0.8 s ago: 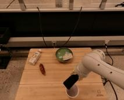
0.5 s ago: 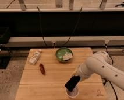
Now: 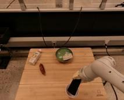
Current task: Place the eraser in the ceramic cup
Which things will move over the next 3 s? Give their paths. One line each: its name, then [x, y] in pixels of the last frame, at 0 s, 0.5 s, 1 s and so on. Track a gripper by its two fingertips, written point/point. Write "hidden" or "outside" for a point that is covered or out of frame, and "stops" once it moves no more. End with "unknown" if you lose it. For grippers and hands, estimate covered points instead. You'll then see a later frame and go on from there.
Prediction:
robot's right gripper: [77, 81]/[76, 80] [76, 80]/[76, 80] [76, 78]/[75, 77] [77, 78]/[75, 78] [80, 81]/[71, 77] [83, 83]/[69, 77] [83, 83]/[69, 77]

